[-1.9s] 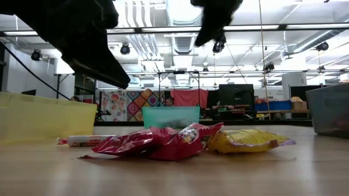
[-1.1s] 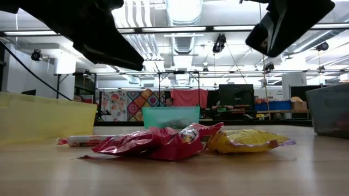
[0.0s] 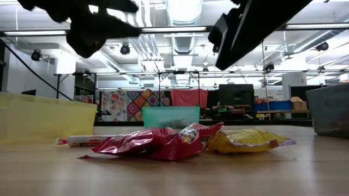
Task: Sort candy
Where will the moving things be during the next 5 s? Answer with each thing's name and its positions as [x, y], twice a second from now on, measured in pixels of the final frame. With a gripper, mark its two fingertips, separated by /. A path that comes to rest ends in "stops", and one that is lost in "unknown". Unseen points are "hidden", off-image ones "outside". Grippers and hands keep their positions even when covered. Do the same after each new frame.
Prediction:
red Skittles packet: [134, 142] [134, 142] [134, 142] [134, 142] [134, 142] [122, 146] [128, 140] [137, 95] [207, 42] [329, 56] hidden
robot's left gripper: [137, 33]/[135, 15] [146, 23]/outside [146, 23]/outside [139, 21]/outside [130, 28]/[121, 2] [131, 22]/outside [131, 18]/outside [117, 24]/outside [103, 24]/[91, 1] [105, 31]/[96, 10] [105, 31]/[96, 11]
robot's right gripper: [237, 52]/[222, 66] [238, 36]/[221, 52] [227, 7]/[208, 30] [222, 59]/[202, 70] [163, 67]/[157, 71] [142, 134]/[142, 126] [146, 144]/[146, 141] [144, 90]/[144, 90] [216, 34]/[216, 34] [332, 49]/[332, 49] outside

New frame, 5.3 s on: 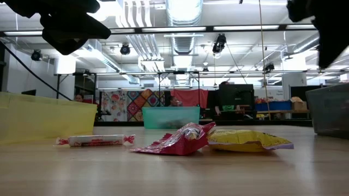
Smarties candy roll: [95, 140] [95, 140] [95, 140] [93, 142] [111, 97] hidden hidden hidden [159, 135] stops
robot's left gripper: [106, 31]/[96, 11] [112, 49]/[104, 30] [106, 119]/[98, 120] [100, 143]/[97, 146] [115, 102]/[115, 102] outside outside outside [148, 11]/[149, 9] [130, 29]/[130, 29] [107, 15]/[107, 15]
robot's right gripper: [326, 65]/[329, 67] [257, 37]/[261, 43] [239, 23]/[243, 32] [236, 21]/[240, 31] [220, 23]/[222, 31] outside outside outside [152, 20]/[152, 20] [165, 104]/[166, 104] [152, 135]/[155, 132]

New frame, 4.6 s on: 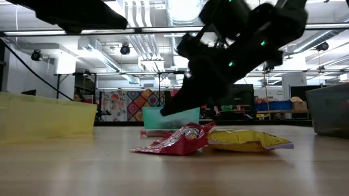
red Skittles packet: [179, 140] [179, 140] [179, 140] [179, 140] [179, 140] [179, 140] [179, 140] [179, 140] [176, 139] [172, 134] [151, 99]
Smarties candy roll: [161, 133] [161, 133] [161, 133] [169, 115] [176, 101] hidden hidden hidden hidden hidden hidden
yellow Sour Patch packet: [248, 140] [248, 140] [248, 140] [248, 140] [248, 140] [248, 140] [248, 140] [248, 140] [245, 140] [253, 140] [255, 140]
robot's left gripper: [125, 24]/[125, 24] [102, 16]/[102, 16] [91, 19]/[91, 19] [90, 21]/[90, 21] [92, 20]/[92, 20] [92, 20]/[92, 20] [92, 20]/[92, 20] [92, 19]/[92, 19] [92, 20]/[92, 20] [92, 20]/[92, 20] [88, 24]/[87, 23]
robot's right gripper: [162, 112]/[163, 112] [151, 137]/[154, 134] [152, 140]/[153, 139] [153, 85]/[154, 85] [166, 97]/[170, 99] [162, 79]/[168, 84] [190, 64]/[192, 76] [228, 70]/[217, 78] [191, 122]/[190, 122] [189, 144]/[189, 143] [169, 106]/[169, 106]

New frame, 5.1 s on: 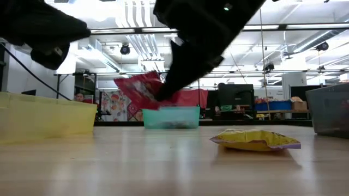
red Skittles packet: [146, 91] [115, 44] [112, 40] [110, 34] [106, 22] hidden [38, 38] [40, 22] [67, 8] [100, 9] [122, 15]
robot's left gripper: [87, 30]/[86, 27] [95, 52]/[87, 37] [105, 49]/[102, 39] [110, 42]/[110, 42] [92, 4]/[92, 4] outside [43, 36]/[43, 36] [29, 25]/[29, 25] outside outside outside
robot's right gripper: [162, 97]/[162, 97] [129, 52]/[129, 52] [125, 47]/[126, 47] [124, 48]/[125, 48] [129, 19]/[135, 25] [133, 21]/[140, 27] [133, 23]/[141, 29] [143, 38]/[148, 43] outside outside outside

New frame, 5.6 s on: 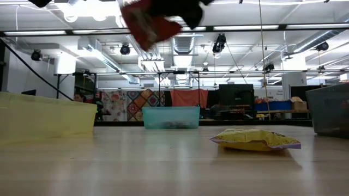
red Skittles packet: [149, 23] [287, 59] hidden hidden hidden hidden hidden hidden hidden hidden hidden
yellow Sour Patch packet: [255, 140] [255, 140] [255, 140] [255, 140] [253, 139] [251, 137] [250, 136] [180, 41] [143, 16] [113, 10] [81, 20]
robot's left gripper: outside outside outside outside outside outside outside outside outside outside [93, 7]/[93, 7]
robot's right gripper: [148, 11]/[148, 12] [282, 60]/[281, 60] outside [336, 36]/[332, 46] [272, 49]/[268, 62] [264, 125]/[260, 127] [257, 151]/[256, 148] [203, 45]/[203, 46] outside [126, 1]/[126, 1] outside/[124, 6]

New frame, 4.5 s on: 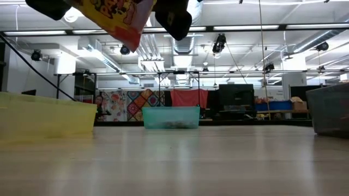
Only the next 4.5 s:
yellow Sour Patch packet: [113, 10] [81, 20] [49, 30] [36, 69] hidden hidden hidden hidden hidden hidden
robot's left gripper: outside [93, 7]/[93, 7] [42, 22]/[42, 22] [28, 62]/[28, 61] [24, 70]/[25, 68] outside [83, 33]/[83, 33] [60, 11]/[60, 11] [69, 38]/[69, 38] [72, 56]/[72, 56]
robot's right gripper: [126, 1]/[126, 1] outside/[124, 6] [123, 2]/[126, 24] [127, 8]/[129, 29] [131, 13]/[132, 32] [153, 44]/[149, 54] [198, 34]/[194, 41] [247, 39]/[242, 45] [274, 32]/[269, 38] [273, 56]/[271, 57]

